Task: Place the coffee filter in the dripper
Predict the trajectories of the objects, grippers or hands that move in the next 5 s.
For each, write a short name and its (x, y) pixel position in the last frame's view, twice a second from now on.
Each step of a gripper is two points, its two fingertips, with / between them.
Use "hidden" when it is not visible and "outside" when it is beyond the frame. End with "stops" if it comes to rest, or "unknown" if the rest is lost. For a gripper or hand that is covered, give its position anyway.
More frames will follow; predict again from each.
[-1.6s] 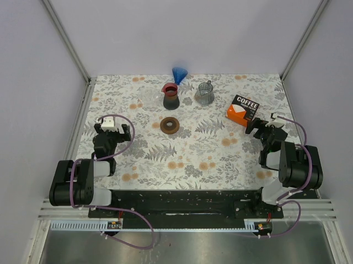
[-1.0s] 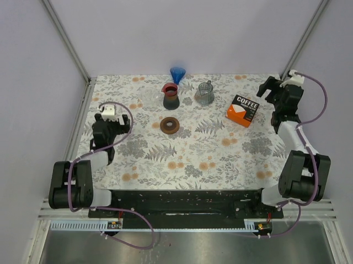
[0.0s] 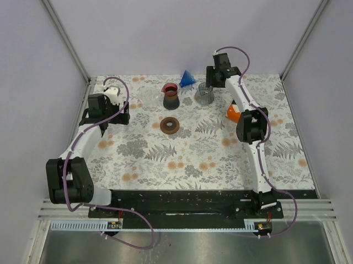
glass carafe: (205, 94) (195, 106) (186, 118) (169, 145) (163, 154) (161, 151) stops
blue cone dripper: (187, 79) (185, 77) (184, 76) (180, 75) (181, 76) (185, 77) (187, 78) (186, 79) (185, 77) stops
robot's left gripper: (112, 114)/(129, 116) (112, 115)/(129, 118) (113, 117)/(130, 120) (113, 119)/(130, 122) (113, 119)/(130, 122) (112, 119)/(129, 122) (112, 120)/(129, 123) (111, 120)/(128, 123) stops
robot's right gripper: (208, 86)/(218, 86) (212, 90)/(212, 90) (200, 108)/(200, 108) (167, 136)/(167, 136) (158, 144)/(158, 144) (155, 144)/(153, 135) (156, 104)/(165, 95) (164, 110)/(170, 106) (168, 119)/(173, 116) (170, 124)/(176, 121) (173, 121)/(173, 121)

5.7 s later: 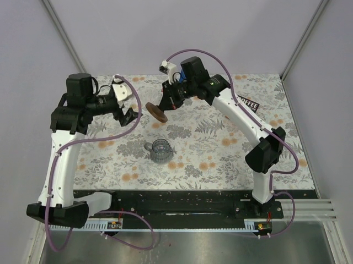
brown wooden ring: (156, 112) (158, 117) (159, 122) (159, 124) (158, 122) (158, 119) (159, 129) (160, 140) (161, 146) stops
robot's left gripper: (135, 93)/(143, 113) (149, 109)/(151, 124) (154, 123)/(154, 125) (154, 125)/(155, 126) (152, 122)/(153, 122) (151, 119)/(153, 119) (125, 113)/(135, 114) (121, 115)/(131, 116) stops
robot's right gripper: (159, 109)/(159, 109) (158, 121)/(158, 121) (158, 120)/(158, 120) (173, 106)/(186, 98) (158, 118)/(171, 105) (160, 116)/(165, 111) (165, 135)/(170, 131) (163, 139)/(167, 135) (161, 146)/(169, 139) (158, 146)/(168, 134) (173, 95)/(186, 83)

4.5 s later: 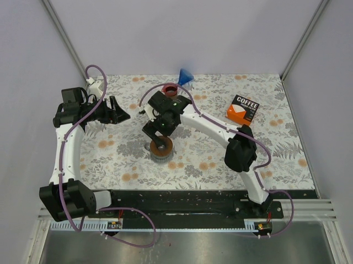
blue cone dripper: (185, 77) (185, 77) (185, 77) (185, 77) (182, 77) (178, 78) (179, 79) (178, 78) (185, 85) (186, 84) (173, 92)
robot's left gripper: (119, 115)/(130, 116) (118, 114)/(128, 116) (116, 117)/(127, 117) (116, 116)/(126, 116) (114, 116)/(125, 115) (112, 115)/(122, 114) (110, 115)/(121, 113) (109, 115)/(120, 113) (110, 114)/(120, 113) (113, 108)/(123, 108) (131, 86)/(145, 91)
robot's right gripper: (158, 145)/(168, 132) (176, 89)/(189, 78) (192, 69)/(202, 69) (187, 68)/(195, 71) (181, 75)/(187, 77) (182, 77)/(185, 79) (177, 79)/(179, 80) (181, 77)/(181, 77) (188, 84)/(188, 84) (196, 81)/(196, 81) (176, 95)/(176, 95)

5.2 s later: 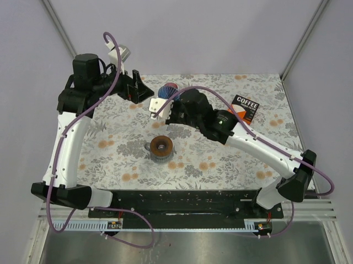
blue cone dripper: (168, 95) (164, 104) (162, 110) (159, 121) (158, 127) (158, 133) (159, 139) stops
robot's left gripper: (139, 84)/(153, 91) (148, 95)/(161, 102) (157, 106)/(157, 106) (153, 116)/(154, 116) (151, 124)/(151, 124) (152, 132)/(152, 132) (152, 137)/(152, 137) (153, 140)/(153, 140) (153, 140)/(153, 140) (153, 139)/(156, 141) (150, 129)/(158, 133)
robot's right gripper: (169, 106)/(169, 106) (162, 116)/(162, 116) (159, 120)/(159, 120) (165, 108)/(176, 94) (164, 122)/(171, 118) (166, 127)/(166, 127) (165, 133)/(165, 133) (167, 135)/(167, 135) (167, 136)/(167, 136) (166, 136)/(169, 134) (158, 124)/(169, 117)

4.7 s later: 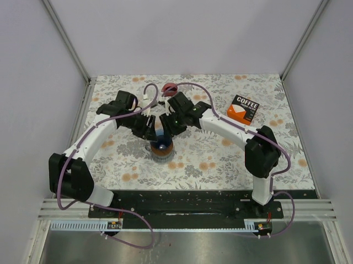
orange and black coffee filter box: (243, 111) (243, 111) (243, 111) (243, 112) (243, 113) (237, 114) (217, 117) (190, 128) (184, 135) (182, 136) (175, 131)
robot's left gripper: (152, 137)/(158, 140) (147, 124)/(156, 128) (141, 116)/(151, 120) (140, 116)/(150, 120) (141, 117)/(151, 120) (142, 117)/(151, 120) (149, 105)/(158, 112) (165, 100)/(173, 116) (169, 107)/(173, 118) (172, 123)/(172, 123) (165, 117)/(165, 117)
robot's right gripper: (165, 137)/(171, 134) (168, 114)/(181, 107) (223, 95)/(241, 92) (230, 104)/(241, 99) (236, 113)/(241, 109) (239, 108)/(239, 108) (224, 107)/(224, 107) (194, 121)/(194, 121) (189, 127)/(189, 127) (189, 129)/(189, 129) (188, 125)/(192, 114)

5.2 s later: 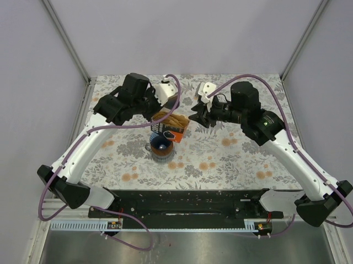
orange and black coffee filter box: (170, 126) (167, 108) (169, 101) stops
robot's left gripper: (160, 110)/(160, 110) (151, 95)/(151, 95) (152, 86)/(152, 86) stops
robot's right gripper: (189, 117)/(191, 109) (184, 109)/(186, 104) (174, 111)/(177, 105) (170, 103)/(172, 99) (169, 99)/(171, 97) (169, 98)/(169, 98) (169, 100)/(172, 96) (167, 99)/(171, 94) (168, 100)/(172, 94) (172, 102)/(176, 97) (170, 100)/(171, 100)

